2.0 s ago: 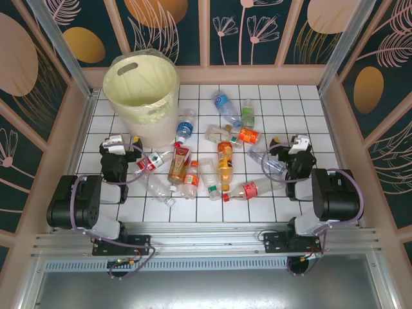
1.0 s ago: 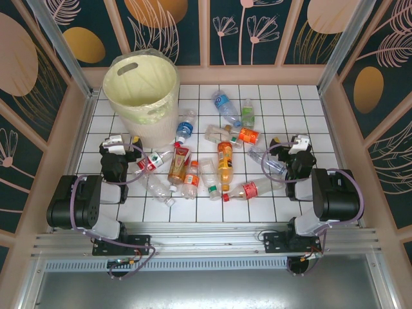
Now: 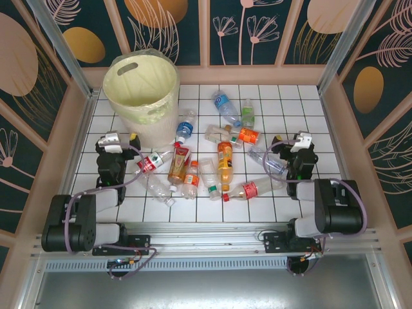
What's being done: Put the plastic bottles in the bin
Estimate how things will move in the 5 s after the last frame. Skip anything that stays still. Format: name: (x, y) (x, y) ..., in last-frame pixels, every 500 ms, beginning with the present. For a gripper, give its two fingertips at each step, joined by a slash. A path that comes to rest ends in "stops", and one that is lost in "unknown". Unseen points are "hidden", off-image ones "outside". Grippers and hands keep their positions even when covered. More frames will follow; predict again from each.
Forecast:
robot's left gripper: (108, 137)/(132, 134) (108, 133)/(129, 126) (130, 137)/(148, 131) (145, 124)/(161, 124) (150, 126)/(164, 131) (151, 132)/(164, 136) stops
robot's right gripper: (279, 136)/(301, 139) (268, 131)/(290, 133) (255, 133)/(276, 137) (251, 147)/(272, 150) (252, 155)/(273, 156) (255, 157)/(274, 156) (255, 155)/(273, 153) (256, 151)/(274, 149) (256, 155)/(274, 153) (259, 153)/(274, 150) (261, 147)/(273, 144)

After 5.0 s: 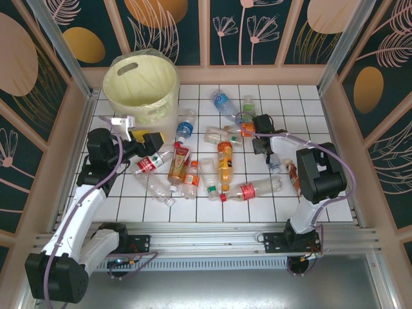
clear bluish plastic bottle: (269, 154) (269, 147) (265, 139) (261, 130) (258, 125) (256, 122) (254, 120) (251, 117) (248, 114) (229, 97) (184, 59)
robot's left gripper: (149, 132)/(163, 133) (146, 128)/(161, 129) (156, 126)/(172, 129) (194, 127)/(210, 133) (218, 126)/(233, 134) (238, 132)/(252, 140) (248, 132)/(258, 139) (251, 134)/(258, 139) (249, 131)/(256, 135) (236, 119)/(244, 122) (184, 75)/(197, 77)
robot's right gripper: (261, 147)/(273, 144) (262, 140)/(274, 138) (263, 133)/(275, 131) (256, 119)/(268, 119) (251, 115)/(262, 116) (249, 108)/(258, 109) (247, 109)/(256, 110) (247, 109)/(256, 110) (248, 107)/(262, 110) (256, 121)/(270, 117) (249, 130)/(262, 126)

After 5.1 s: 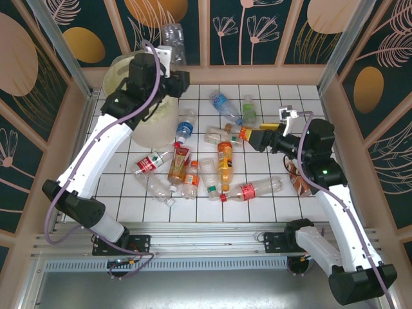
clear bluish plastic bottle: (175, 52) (145, 62) (140, 80) hidden hidden hidden hidden hidden hidden hidden hidden
robot's left gripper: (173, 73)/(185, 74) (138, 80)/(151, 80) (140, 97)/(151, 98) (142, 103)/(154, 103) (139, 99)/(158, 99) (131, 87)/(154, 85) (136, 99)/(158, 103) (162, 125)/(174, 135) (164, 125)/(175, 134) stops
robot's right gripper: (247, 131)/(260, 127) (242, 133)/(255, 129) (240, 135)/(253, 131) (239, 135)/(253, 131) (239, 136)/(252, 133) (241, 137)/(257, 137) (235, 153)/(250, 152) (214, 176)/(226, 174) (207, 188)/(219, 187) (205, 188)/(217, 186) (208, 188)/(219, 186)

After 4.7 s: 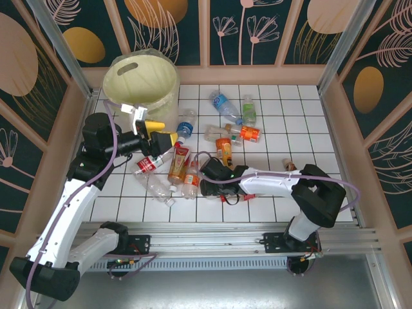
clear bottle with green neck band: (209, 177) (209, 176) (210, 170) (214, 158) (217, 149) (217, 150) (218, 150) (218, 149) (218, 145) (218, 123) (204, 91)
robot's left gripper: (165, 125)/(176, 134) (166, 125)/(178, 133) (168, 126)/(180, 133) (179, 135)/(191, 135) (202, 139)/(216, 136) (207, 140)/(218, 137) (209, 139)/(218, 137) (210, 137)/(218, 137) (210, 134)/(218, 133) (209, 109)/(218, 110) (197, 78)/(207, 78)
robot's right gripper: (206, 188)/(218, 186) (209, 187)/(219, 186) (208, 181)/(217, 179) (214, 163)/(222, 162) (212, 161)/(219, 160) (213, 164)/(220, 162) (213, 165)/(220, 163) (213, 164)/(221, 162) (210, 166)/(223, 161) (215, 166)/(232, 159) (226, 156)/(246, 150)

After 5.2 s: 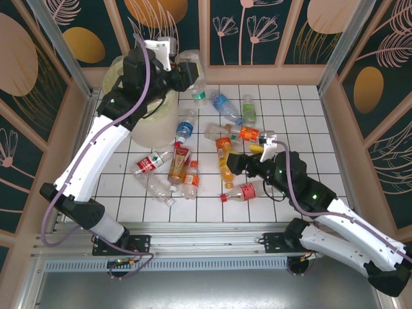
clear bottle with green neck band: (195, 77) (158, 53) (142, 63) (149, 81) hidden hidden hidden hidden hidden hidden hidden
robot's left gripper: (183, 66)/(195, 66) (144, 43)/(159, 42) (130, 53)/(145, 53) (143, 71)/(156, 72) (148, 90)/(163, 91) (142, 86)/(165, 87) (135, 78)/(160, 79) (155, 108)/(174, 113) (181, 135)/(195, 144) (187, 144)/(200, 150) (179, 147)/(194, 154)
robot's right gripper: (229, 152)/(249, 147) (227, 149)/(249, 144) (223, 152)/(244, 146) (218, 156)/(239, 150) (220, 158)/(241, 152) (221, 156)/(243, 151) (225, 154)/(246, 150) (233, 153)/(250, 151) (229, 167)/(245, 166) (229, 171)/(246, 171) (208, 175)/(222, 175)

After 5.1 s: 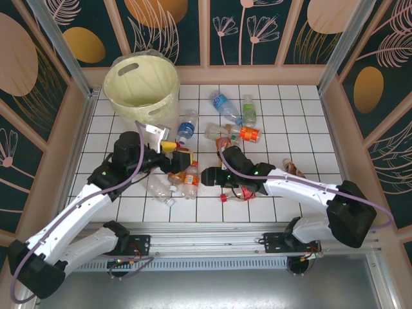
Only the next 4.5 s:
small clear bottle with orange cap and label: (191, 180) (191, 180) (192, 180) (194, 178) (197, 175) (200, 173) (201, 167) stops
robot's left gripper: (176, 145)/(192, 154) (172, 145)/(187, 156) (171, 146)/(186, 158) (171, 145)/(188, 153) (164, 146)/(182, 149) (168, 153)/(185, 153) (179, 159)/(193, 157) (190, 164)/(203, 161) (194, 159)/(205, 154) (197, 157)/(208, 152)
robot's right gripper: (204, 178)/(218, 179) (189, 184)/(205, 186) (185, 185)/(201, 188) (190, 186)/(202, 187) (194, 186)/(205, 185) (195, 182)/(206, 180) (195, 175)/(205, 171) stops

